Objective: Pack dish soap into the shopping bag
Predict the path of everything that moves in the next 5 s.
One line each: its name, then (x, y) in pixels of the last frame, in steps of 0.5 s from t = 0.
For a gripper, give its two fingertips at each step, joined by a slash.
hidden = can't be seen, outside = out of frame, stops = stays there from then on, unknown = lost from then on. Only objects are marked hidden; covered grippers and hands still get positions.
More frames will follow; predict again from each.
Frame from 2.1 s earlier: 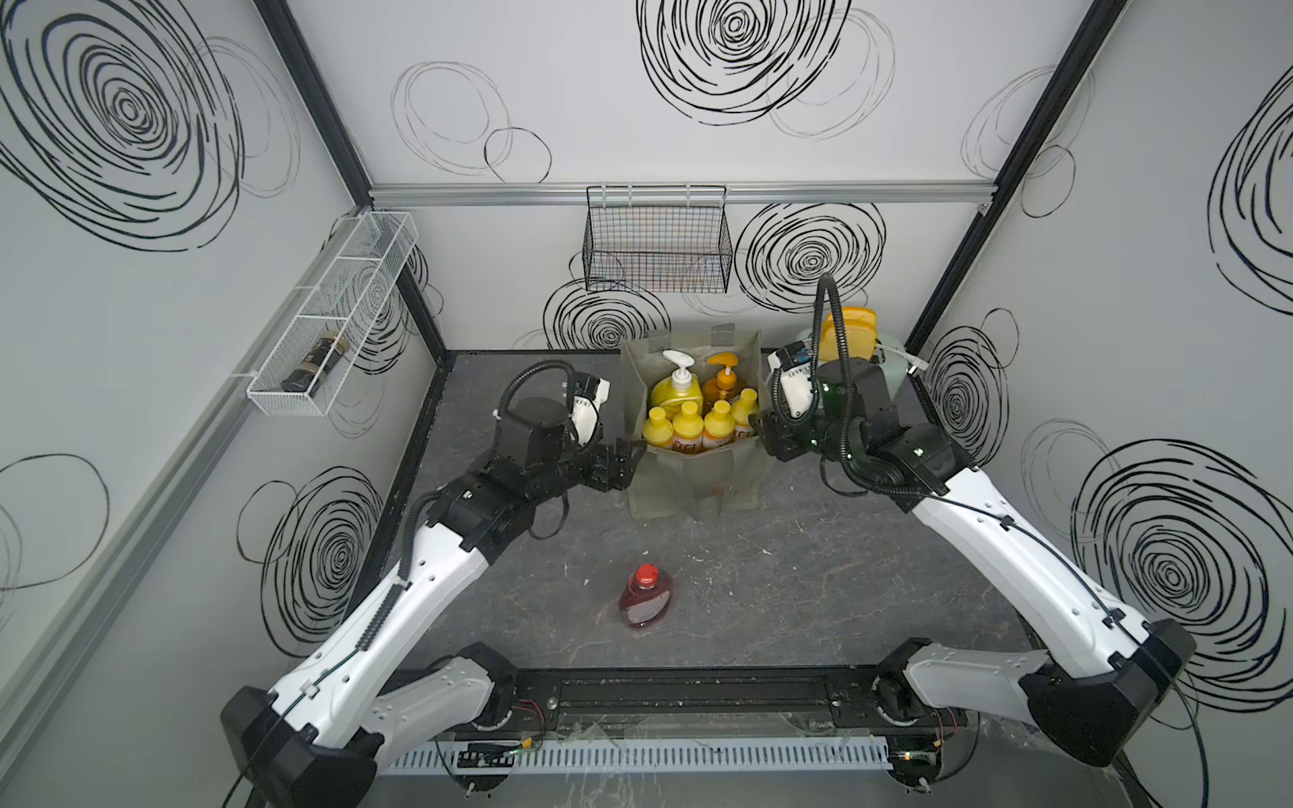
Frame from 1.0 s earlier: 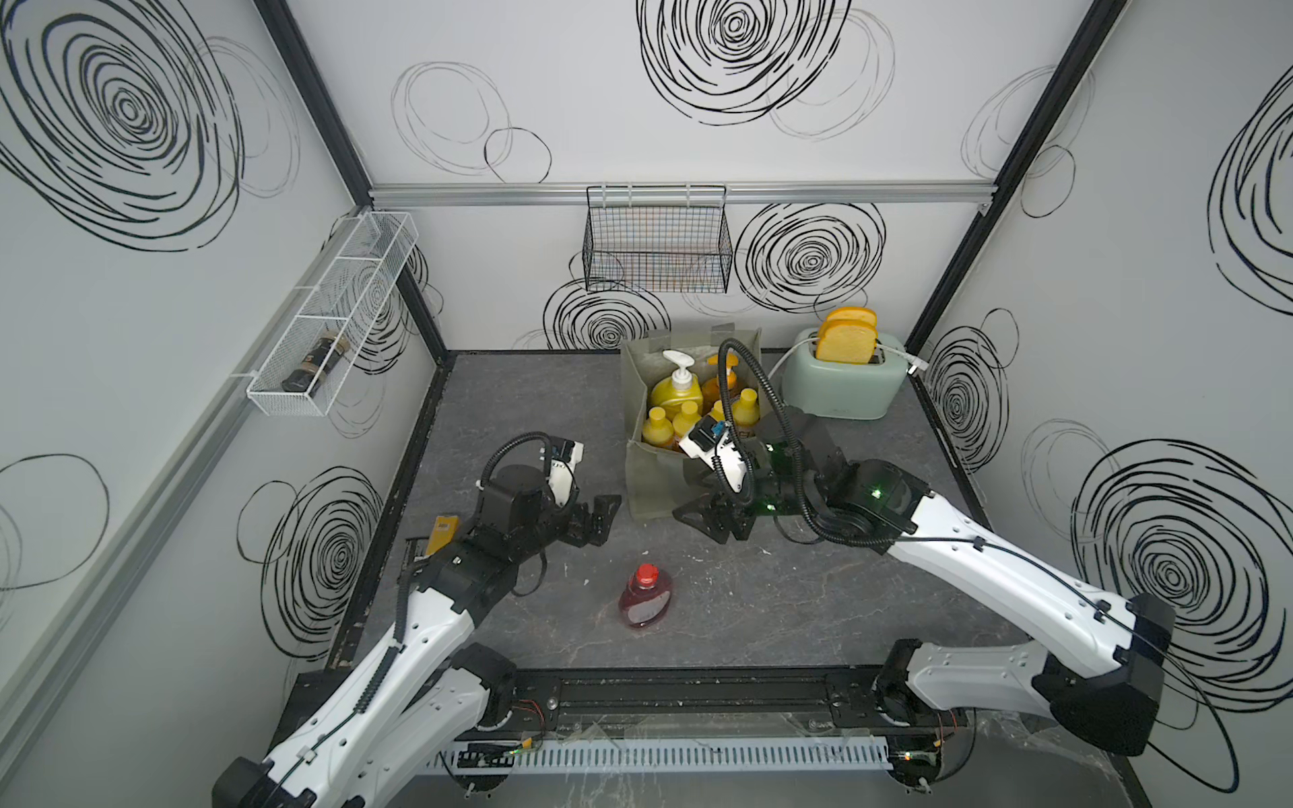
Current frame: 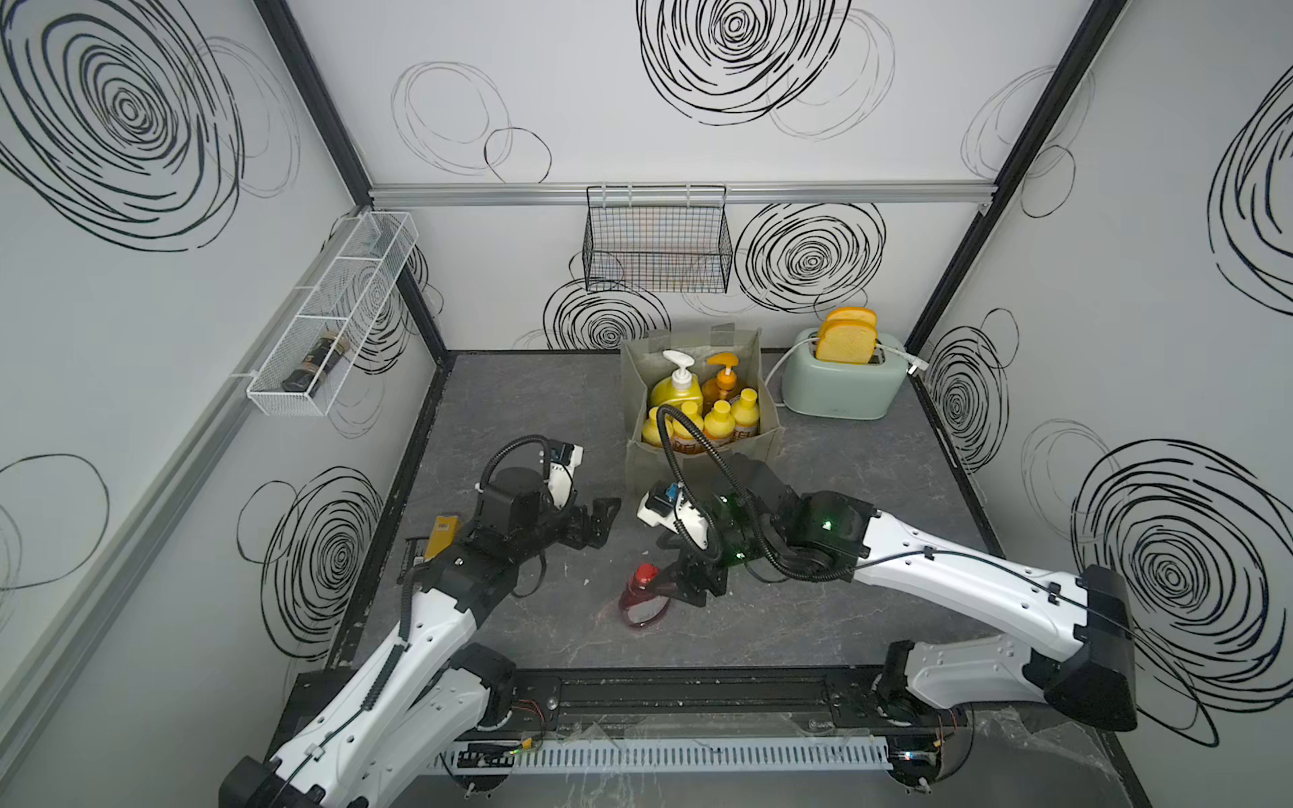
red dish soap bottle: (644, 596) (644, 596) (644, 596) (644, 596) (649, 594) (701, 573) (731, 556) (719, 551) (703, 555) stops
robot's left gripper: (577, 484)/(620, 500) (579, 485)/(622, 502) (580, 485)/(622, 503) (582, 486)/(624, 504) (579, 485)/(622, 503) (602, 498)/(644, 520) (636, 541)/(676, 569) (637, 549)/(677, 575) (636, 555)/(673, 576) (635, 552)/(676, 570) (630, 565)/(676, 577)
robot's right gripper: (648, 591)/(658, 548) (640, 604)/(650, 563) (636, 598)/(646, 565) (634, 590)/(644, 558) (639, 575)/(645, 556) (699, 551)/(709, 535) (734, 535)/(746, 523) (721, 526)/(734, 515) (700, 534)/(718, 519) (726, 522)/(752, 502) (763, 546)/(783, 541)

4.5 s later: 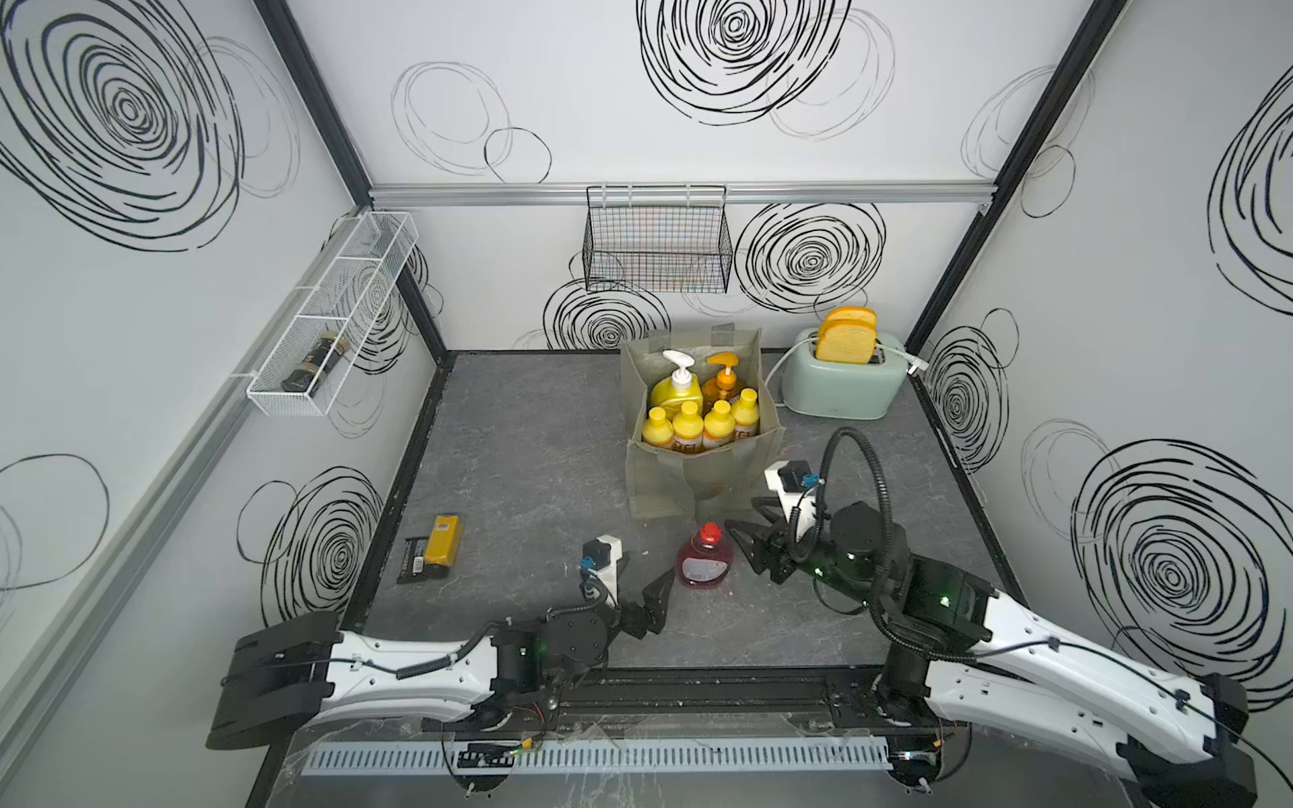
robot's left gripper: (635, 552)/(676, 570) (630, 565)/(676, 577) (637, 565)/(681, 575) (638, 557)/(681, 564) (643, 555)/(685, 562) (640, 552)/(682, 559) (633, 551)/(675, 554) (635, 543)/(678, 545) (642, 539)/(685, 543) (650, 553)/(695, 566) (639, 489)/(693, 506)
robot's right gripper: (726, 522)/(752, 502) (763, 546)/(783, 541) (752, 554)/(771, 550) (735, 559)/(753, 556) (730, 558)/(746, 553) (724, 568)/(740, 561) (729, 556)/(747, 551) (724, 565)/(742, 560) (715, 570)/(732, 563) (733, 552)/(749, 539) (730, 530)/(750, 509)

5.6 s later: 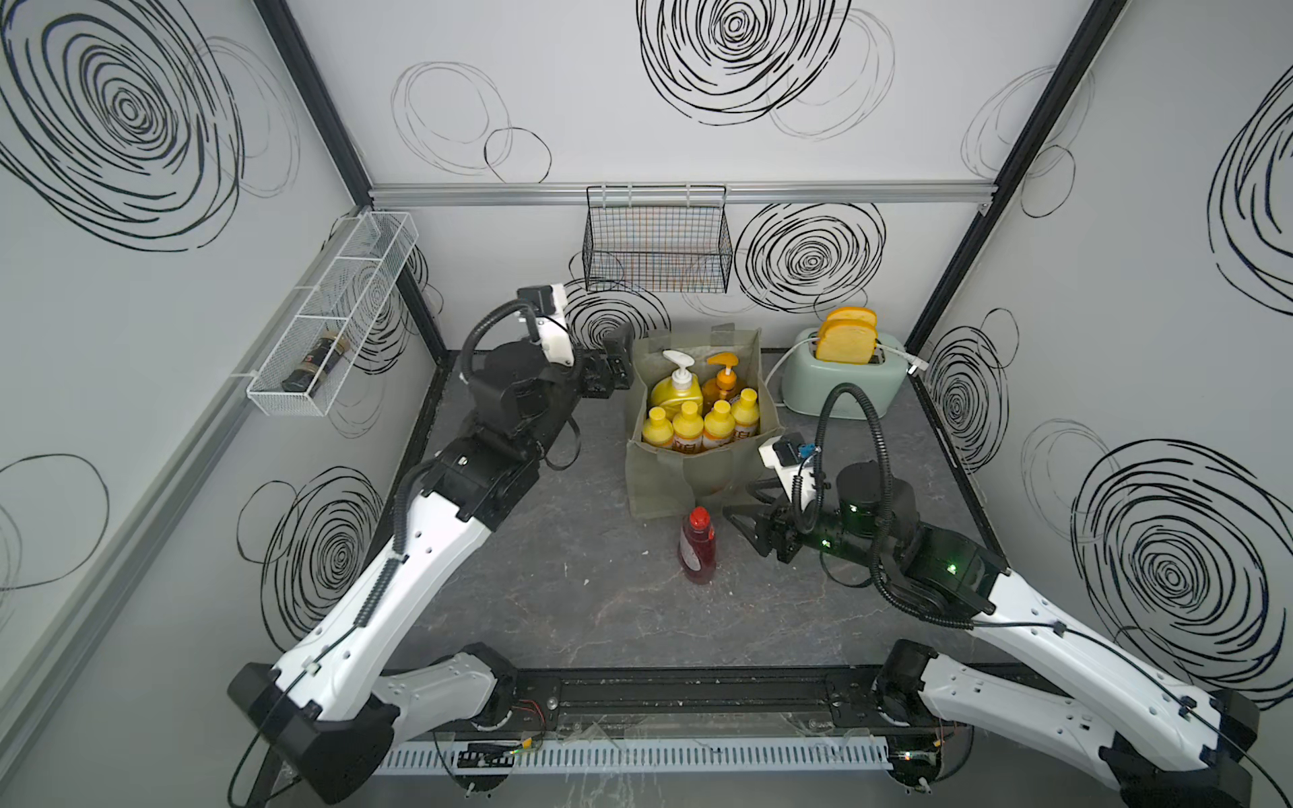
red dish soap bottle: (699, 547) (699, 547) (699, 547) (699, 547) (699, 547) (699, 547) (702, 551) (721, 566) (735, 572) (715, 543) (709, 509)
robot's left gripper: (576, 327)/(635, 332) (598, 361)/(650, 369) (602, 370)/(652, 378) (605, 371)/(654, 381) (606, 372)/(655, 381) (606, 372)/(654, 382) (609, 378)/(653, 387) (626, 426)/(648, 430) (622, 432)/(644, 435) stops
robot's right gripper: (722, 512)/(745, 490) (702, 513)/(723, 490) (692, 524)/(716, 496) (688, 525)/(712, 498) (684, 526)/(706, 502) (686, 526)/(702, 508) (694, 527)/(707, 513) (716, 538)/(728, 525) (729, 543)/(741, 529) (721, 509)/(732, 493) (718, 470)/(730, 454)

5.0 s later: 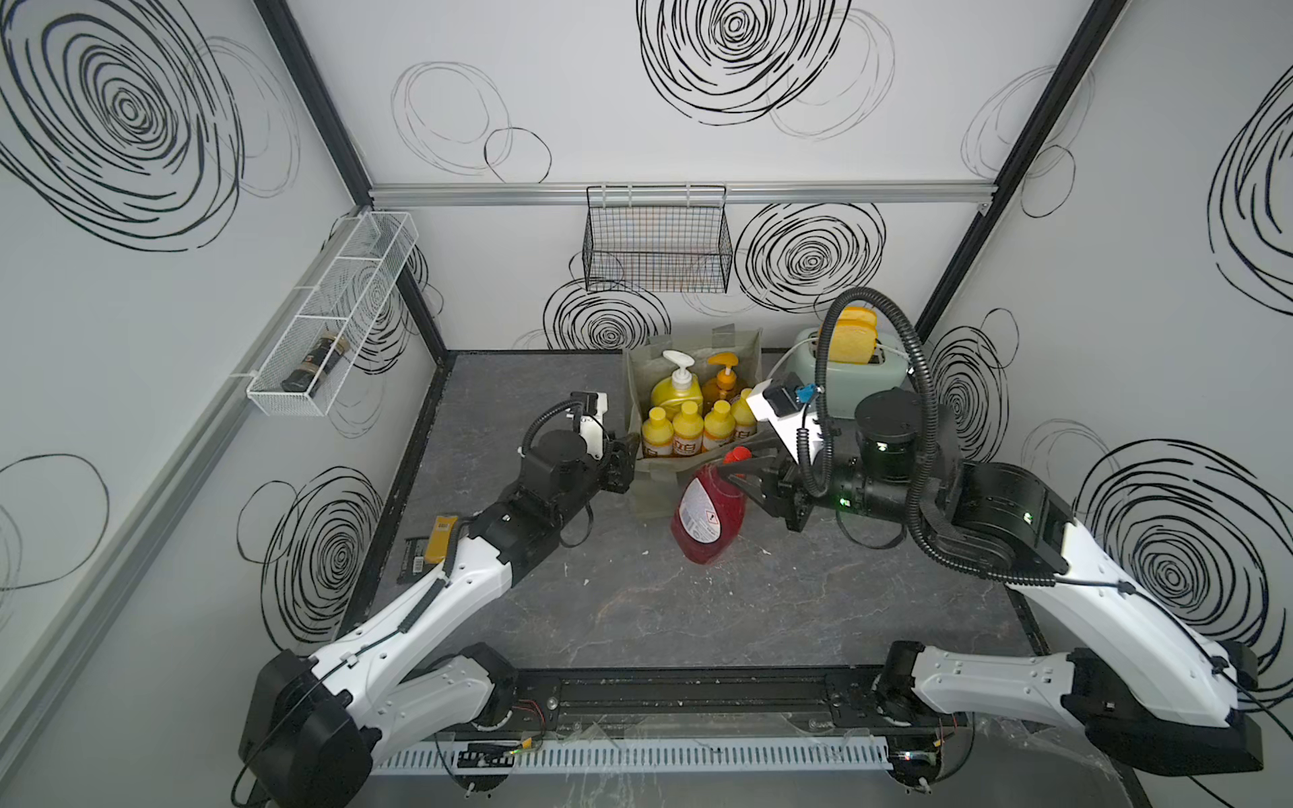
red dish soap bottle: (709, 509) (700, 452) (689, 403) (672, 388) (655, 373) (644, 367) (644, 375) (642, 386) (644, 400) hidden hidden
robot's left gripper: (616, 431)/(639, 435) (611, 431)/(636, 436) (612, 432)/(636, 436) (596, 432)/(640, 442) (585, 430)/(631, 438) (588, 429)/(633, 439) (589, 430)/(633, 440) (589, 429)/(634, 439) (577, 431)/(620, 439) stops
robot's right gripper: (718, 470)/(730, 454) (711, 405)/(726, 392) (693, 346)/(709, 336) (667, 324)/(683, 315) (650, 312)/(667, 304) (637, 317)/(655, 310) (641, 331)/(659, 324) (638, 341)/(655, 335) (638, 356)/(655, 350) (637, 367)/(652, 361) (637, 375)/(652, 369)

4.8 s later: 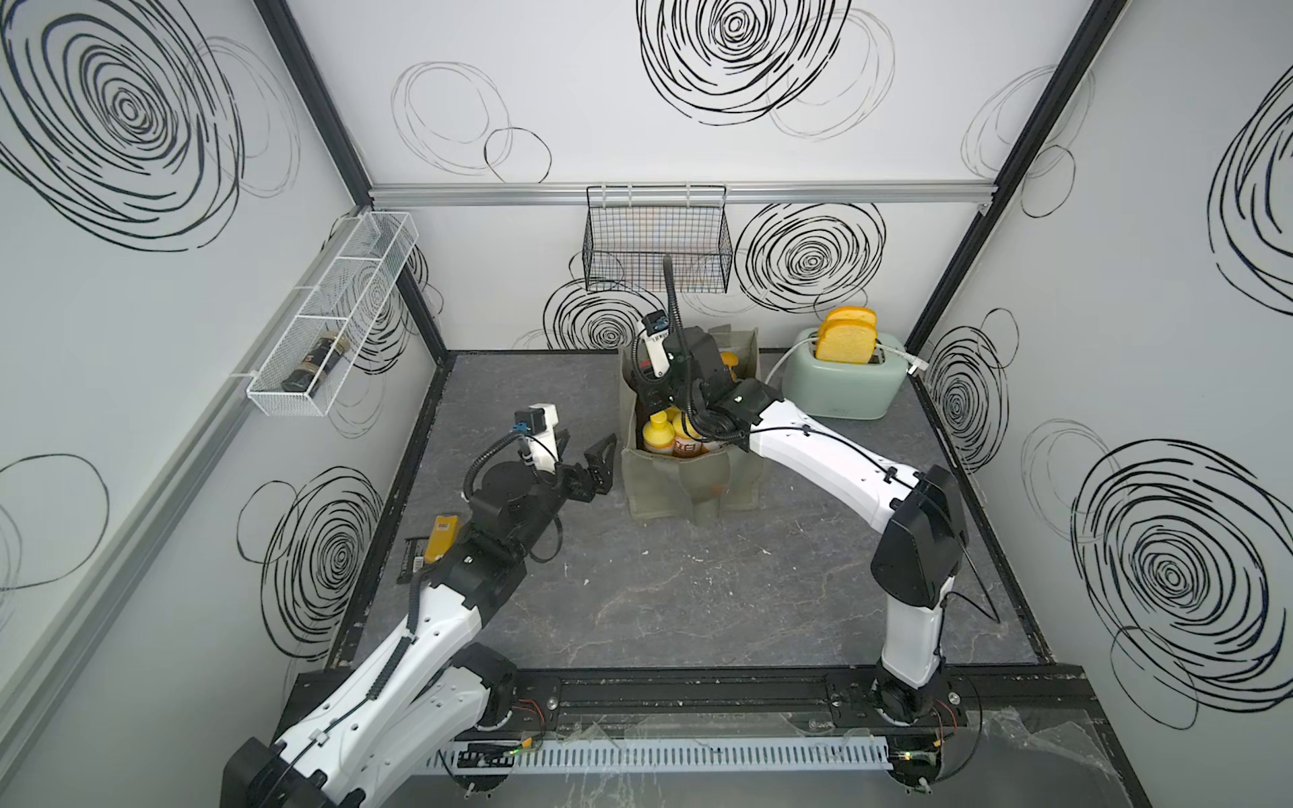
robot's left gripper: (571, 429)/(614, 436) (571, 428)/(614, 436) (571, 428)/(614, 436) (571, 428)/(614, 436) (571, 428)/(614, 436) (570, 428)/(614, 436) (571, 429)/(615, 436) (593, 335)/(639, 340) (627, 390)/(666, 401) (622, 403)/(653, 411) (631, 408)/(648, 412)
robot's right gripper: (637, 371)/(653, 365) (636, 379)/(650, 372) (636, 380)/(650, 374) (635, 380)/(649, 374) (631, 381)/(649, 373) (625, 382)/(648, 372) (668, 343)/(699, 330) (777, 351)/(808, 343) (759, 376)/(788, 367) (744, 383)/(770, 374) (744, 387)/(766, 381)

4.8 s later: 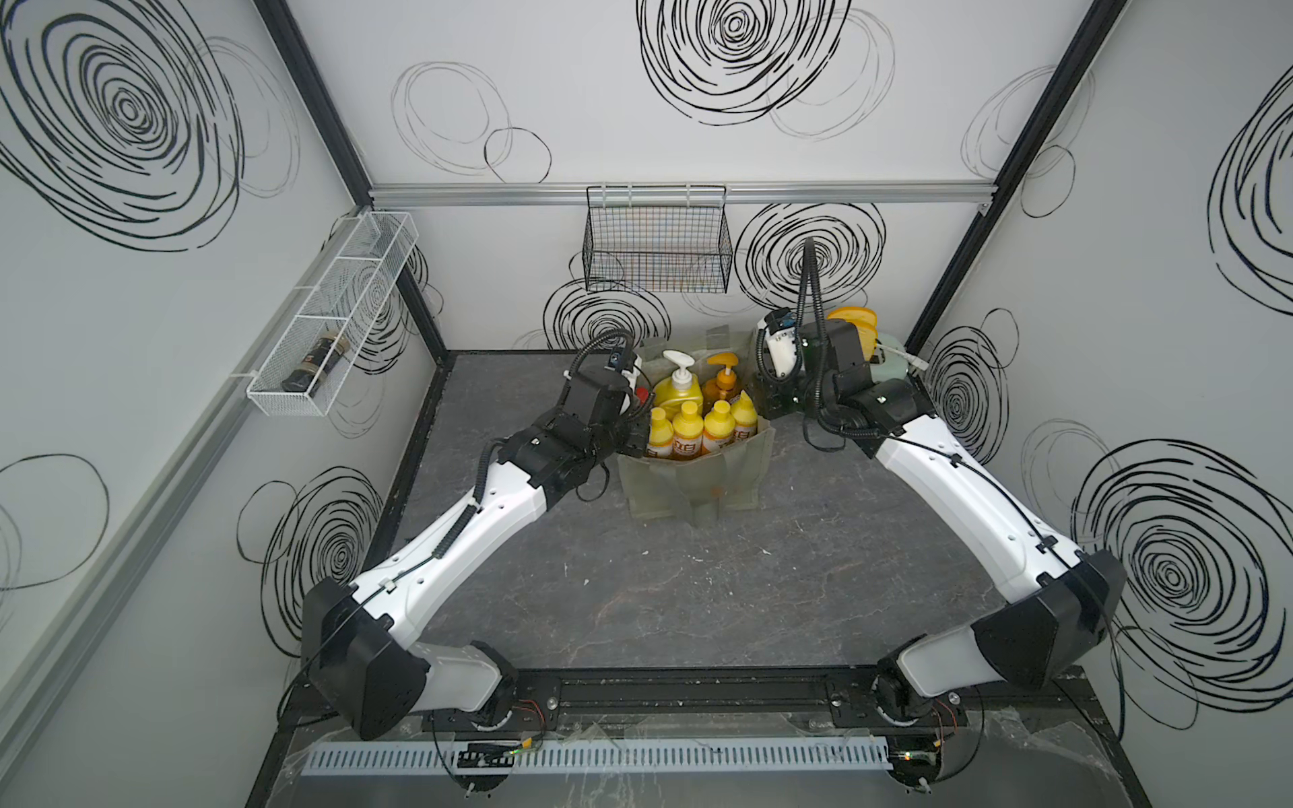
robot's left gripper: (628, 407)/(650, 413) (638, 410)/(640, 410) (640, 408)/(641, 408) (645, 399)/(646, 399) (643, 398)/(644, 398) (634, 390)/(634, 391) (634, 389)/(634, 390) (635, 389)/(635, 389) (607, 352)/(658, 366) (552, 359)/(616, 368) (525, 382)/(587, 387)
robot's right gripper: (743, 384)/(767, 376) (751, 388)/(757, 386) (753, 389)/(755, 389) (754, 390)/(756, 389) (756, 390)/(758, 389) (754, 392)/(756, 392) (754, 391)/(756, 391) (757, 387)/(759, 386) (751, 346)/(785, 336) (770, 354)/(823, 339) (817, 362)/(874, 353)

